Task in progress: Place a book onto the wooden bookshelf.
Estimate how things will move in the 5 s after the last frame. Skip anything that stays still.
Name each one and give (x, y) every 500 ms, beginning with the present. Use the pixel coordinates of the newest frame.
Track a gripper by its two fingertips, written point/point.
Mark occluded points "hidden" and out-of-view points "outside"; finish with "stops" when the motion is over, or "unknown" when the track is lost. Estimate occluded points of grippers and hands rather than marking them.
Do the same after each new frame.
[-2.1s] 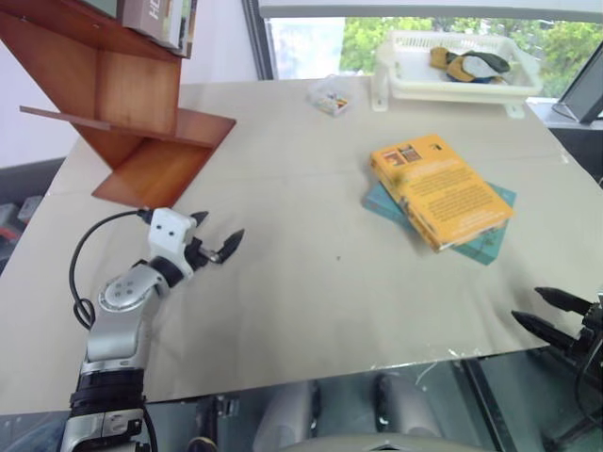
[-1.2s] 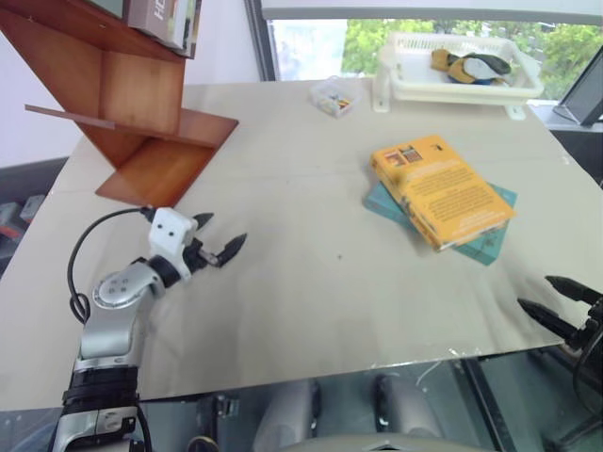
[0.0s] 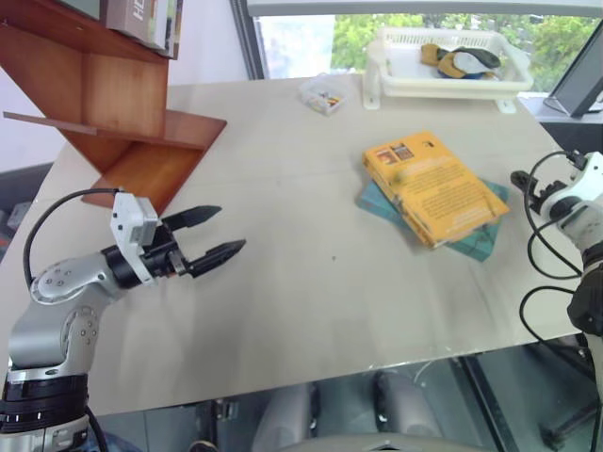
yellow book: (433, 188) (416, 188) (389, 190) (351, 201) (328, 216) (324, 220) (324, 221) (322, 223) (310, 227) (299, 232) (290, 236)
teal book: (432, 209) (416, 208) (390, 211) (355, 218) (336, 226) (334, 228) stops
left gripper: (221, 208)/(246, 241) (217, 212)/(243, 244) (214, 213)/(240, 245) (214, 215)/(240, 249) (217, 227)/(241, 260) (223, 235)/(243, 270) (223, 232)/(243, 266) (228, 237)/(247, 267) (249, 253)/(262, 270) (264, 268)/(274, 271) (263, 278)/(270, 260)
right gripper: (514, 173)/(512, 180) (467, 177)/(471, 190) (447, 178)/(454, 195) (410, 177)/(418, 193) (397, 177)/(404, 188) (408, 172)/(407, 182) (421, 163)/(396, 184) (388, 171)/(375, 204) (370, 172)/(357, 206) (354, 173)/(341, 208) (345, 175)/(331, 213)

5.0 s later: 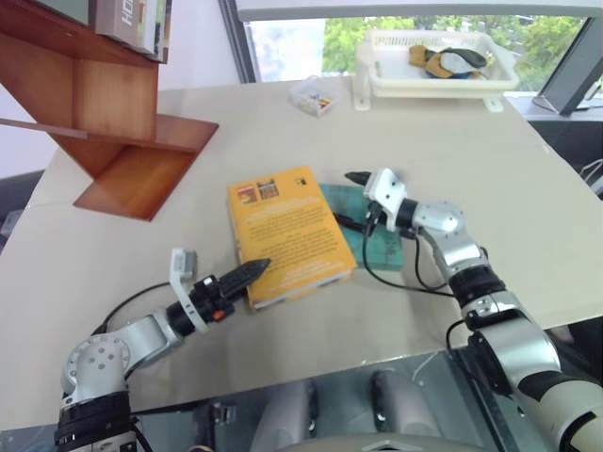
teal book: (331, 226) (331, 226) (331, 226) (331, 226) (332, 226) (335, 227) (335, 226) (336, 226) (337, 226) (339, 227) (343, 227)
left gripper: (263, 278)/(270, 260) (280, 286)/(289, 269) (301, 300)/(304, 284) (264, 280)/(265, 266) (244, 234)/(247, 216) (253, 226)/(258, 206) (256, 225)/(262, 204) (260, 224)/(267, 203) (260, 224)/(268, 203) (261, 226)/(268, 203) (266, 228)/(272, 204)
right gripper: (345, 175)/(331, 213) (353, 179)/(337, 218) (379, 181)/(361, 218) (393, 177)/(372, 212) (388, 192)/(374, 231) (378, 217)/(375, 261) (367, 235)/(367, 279) (357, 254)/(358, 297) (375, 241)/(377, 287) (413, 216)/(418, 269) (436, 204)/(442, 261)

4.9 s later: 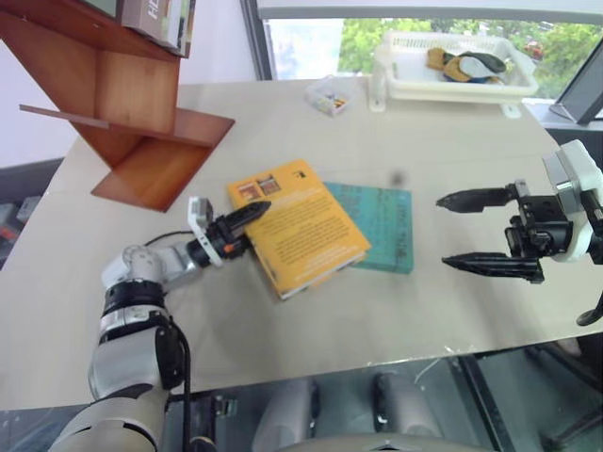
yellow book: (298, 228) (301, 228) (298, 229) (296, 235) (299, 236) (299, 231) (297, 189) (294, 124) (272, 96) (225, 78) (159, 80)
left gripper: (265, 227)/(271, 202) (269, 231)/(276, 208) (266, 233)/(271, 212) (264, 236)/(269, 216) (260, 235)/(262, 211) (261, 235)/(266, 219) (260, 200)/(265, 185) (263, 133)/(269, 133) (251, 90)/(256, 111) (209, 65)/(209, 90) (148, 64)/(148, 89)
right gripper: (435, 203)/(441, 261) (440, 206)/(446, 264) (440, 206)/(446, 264) (440, 206)/(445, 263) (441, 207)/(445, 262) (442, 205)/(444, 261) (453, 194)/(453, 248) (487, 165)/(483, 213) (513, 143)/(507, 188) (518, 140)/(512, 184) (518, 142)/(512, 185)

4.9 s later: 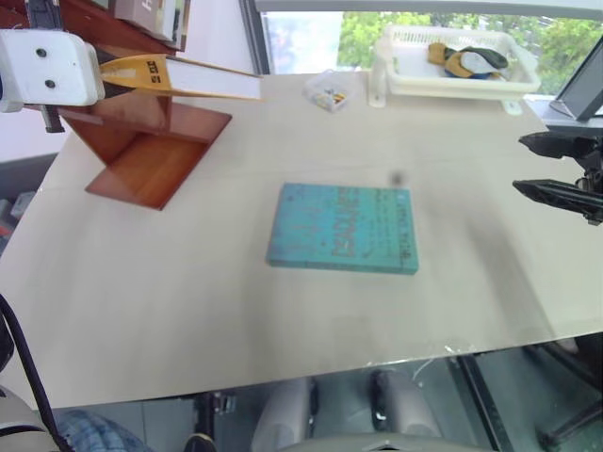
yellow book: (170, 78) (117, 88) (104, 105) (102, 109) (101, 109) (100, 109) (98, 109) (102, 111) (107, 109) (113, 105) (96, 105)
left gripper: (155, 62)/(155, 87) (118, 73)/(118, 98) (73, 52)/(101, 116) (26, 58)/(61, 124) (3, 56)/(38, 118) (28, 50)/(64, 120) (62, 45)/(102, 124) (197, 106)/(233, 156) (223, 118)/(263, 145) (207, 108)/(254, 129) (154, 81)/(210, 93)
right gripper: (518, 140)/(513, 184) (516, 147)/(511, 190) (519, 147)/(511, 190) (516, 145)/(509, 189) (512, 144)/(505, 189) (507, 141)/(501, 185) (502, 137)/(497, 180) (519, 134)/(513, 178) (520, 130)/(525, 179) (519, 131)/(532, 181) (520, 130)/(530, 179)

